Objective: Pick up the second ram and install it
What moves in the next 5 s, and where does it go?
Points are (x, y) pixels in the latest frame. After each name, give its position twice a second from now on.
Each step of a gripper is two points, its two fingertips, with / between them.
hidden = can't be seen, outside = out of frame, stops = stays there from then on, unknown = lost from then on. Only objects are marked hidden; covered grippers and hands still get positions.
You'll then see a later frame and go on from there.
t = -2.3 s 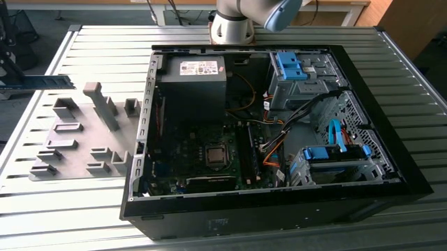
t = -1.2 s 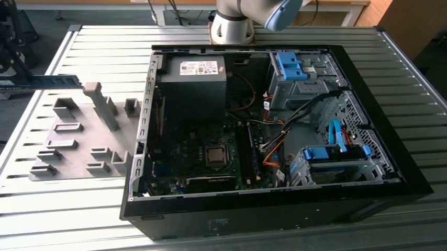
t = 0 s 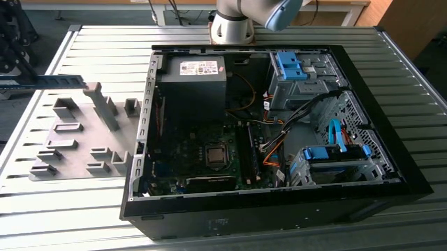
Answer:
blue RAM stick: (36, 82) (39, 82) (41, 82) (43, 82) (44, 82) (45, 82) (47, 82) (49, 82) (51, 82) stops
gripper: (35, 86)/(34, 88) (39, 86)/(38, 88) (42, 86)/(41, 88) (44, 86)/(43, 88) (45, 86)/(44, 88) (46, 86)/(45, 88) (48, 86)/(47, 88) (50, 86)/(49, 88) (51, 86)/(50, 88) stops

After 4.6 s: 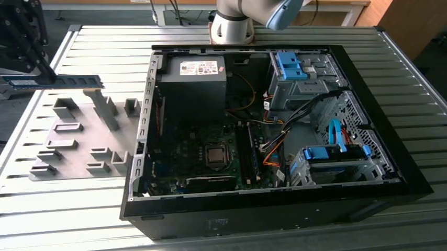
blue RAM stick: (53, 82) (54, 82) (56, 82) (57, 82) (58, 82) (60, 82) (61, 82) (68, 82) (76, 82) (83, 81) (89, 81)
gripper: (53, 86)/(52, 88) (55, 86)/(54, 88) (56, 86)/(55, 88) (58, 86)/(57, 88) (59, 86)/(58, 88) (60, 86)/(59, 88) (62, 86)/(61, 88) (67, 86)/(66, 87) (75, 85)/(75, 87) (84, 85)/(84, 87) (93, 85)/(92, 87)

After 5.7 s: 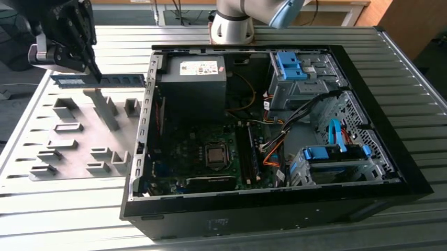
blue RAM stick: (98, 81) (104, 81) (109, 81) (112, 81) (115, 81) (119, 81) (124, 80) (129, 80) (134, 80) (142, 80) (151, 80)
gripper: (97, 85)/(97, 87) (103, 85)/(103, 87) (109, 85)/(108, 87) (112, 85)/(111, 87) (114, 85)/(114, 87) (117, 85)/(116, 87) (122, 85)/(122, 86) (127, 85)/(127, 86) (132, 85)/(132, 86) (139, 84)/(139, 86) (148, 84)/(148, 86)

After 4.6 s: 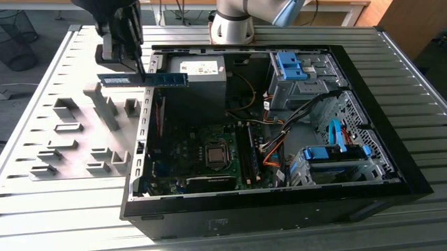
blue RAM stick: (143, 80) (153, 80) (163, 79) (174, 79) (183, 79) (191, 79) (198, 79) (204, 78) (211, 78) (218, 78) (228, 78)
gripper: (141, 84)/(140, 86) (150, 84)/(150, 86) (161, 84)/(161, 86) (170, 84)/(170, 85) (179, 83)/(179, 85) (188, 83)/(188, 85) (195, 83)/(195, 85) (202, 83)/(202, 85) (207, 83)/(207, 85) (214, 83)/(214, 85) (223, 83)/(223, 84)

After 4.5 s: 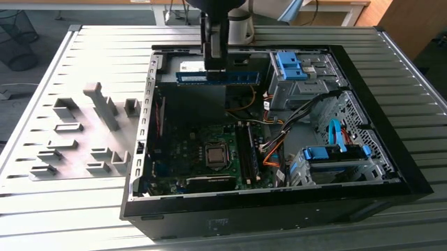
blue RAM stick: (218, 78) (228, 78) (238, 78) (248, 78) (260, 77) (262, 77) stops
gripper: (214, 83)/(214, 85) (223, 83)/(223, 84) (232, 82)/(232, 84) (243, 82)/(243, 84) (254, 82)/(254, 84) stops

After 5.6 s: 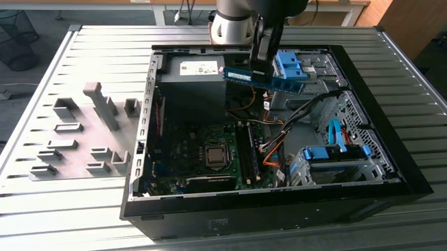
blue RAM stick: (263, 81) (263, 82) (263, 83) (263, 85) (263, 86) (263, 87) (263, 89) (263, 91) (262, 93) (261, 95) (260, 97)
gripper: (257, 85)/(257, 86) (257, 85)/(257, 87) (257, 86)/(256, 88) (257, 87)/(256, 88) (258, 88)/(256, 89) (258, 88)/(256, 90) (258, 89)/(256, 90) (258, 90)/(256, 91) (258, 92)/(256, 93) (258, 94)/(256, 95) (257, 96)/(255, 97)

